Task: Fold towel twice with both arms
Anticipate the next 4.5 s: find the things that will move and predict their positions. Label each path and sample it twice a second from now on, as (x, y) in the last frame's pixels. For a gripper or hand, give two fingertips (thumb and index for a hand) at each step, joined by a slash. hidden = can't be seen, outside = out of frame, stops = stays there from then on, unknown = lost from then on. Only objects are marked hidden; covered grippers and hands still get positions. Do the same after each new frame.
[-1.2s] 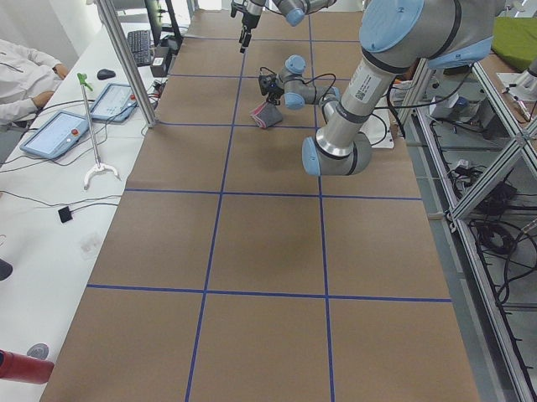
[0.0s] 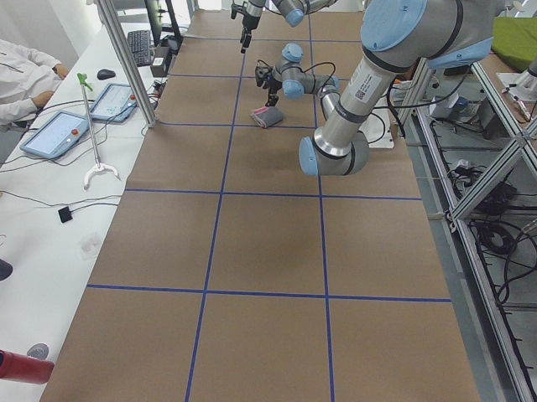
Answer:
human hand on the left: (52, 93)/(55, 94) (52, 93)/(55, 94) (52, 93)/(55, 94) (52, 93)/(55, 94) (52, 93)/(55, 94) (52, 93)/(55, 94) (72, 71)/(79, 72) (88, 62)/(98, 63) (98, 64)/(108, 66) (106, 65)/(117, 70)
human hand on the right: (64, 73)/(67, 77) (64, 73)/(67, 77) (64, 73)/(67, 77) (45, 60)/(48, 64) (9, 36)/(11, 39) (4, 31)/(6, 35) (33, 51)/(40, 51) (61, 62)/(71, 61) (83, 63)/(93, 63) (102, 64)/(112, 65)
robot's left gripper: (267, 106)/(265, 90) (257, 114)/(259, 100) (234, 144)/(242, 132) (207, 194)/(223, 178) (212, 260)/(224, 235) (221, 279)/(231, 251) (224, 284)/(234, 255) (227, 285)/(235, 256) stops
robot's right gripper: (244, 55)/(243, 45) (244, 43)/(243, 33) (249, 16)/(246, 8) (260, 2)/outside (265, 1)/outside (258, 7)/outside (262, 14)/(262, 6) stops

